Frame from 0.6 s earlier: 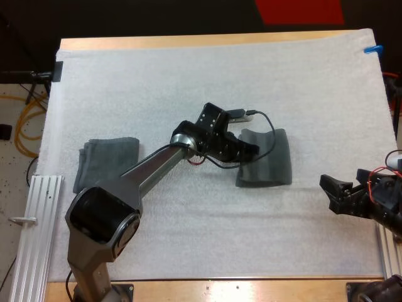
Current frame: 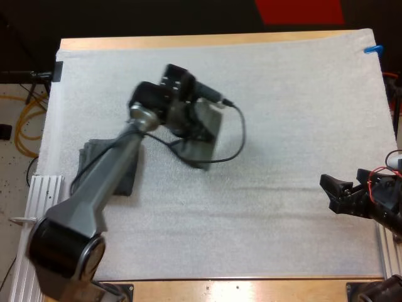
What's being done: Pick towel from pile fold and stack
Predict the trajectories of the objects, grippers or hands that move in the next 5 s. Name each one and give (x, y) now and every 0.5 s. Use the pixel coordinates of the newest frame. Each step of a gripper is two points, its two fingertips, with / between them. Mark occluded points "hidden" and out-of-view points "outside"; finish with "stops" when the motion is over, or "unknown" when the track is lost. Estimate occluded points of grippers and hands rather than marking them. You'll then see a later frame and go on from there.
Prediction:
folded dark grey striped towel: (197, 134) (156, 142) (115, 151) (108, 159) (107, 162) stops
robot's left gripper: (202, 127)/(203, 127) (128, 133)/(129, 133) (91, 142)/(92, 142) (70, 141)/(92, 142) (89, 123)/(110, 121) (107, 120)/(131, 126) (81, 153)/(108, 160) (50, 226)/(81, 230) (51, 269)/(81, 271) (63, 222)/(91, 223) (82, 212)/(107, 212)
robot's right gripper: (321, 181)/(357, 166) (321, 179)/(356, 164) (319, 177)/(355, 161) (300, 190)/(327, 168) (296, 187)/(321, 165) (289, 165)/(318, 147) (358, 156)/(398, 146) (385, 214)/outside (389, 255)/outside (385, 207)/outside (366, 214)/outside

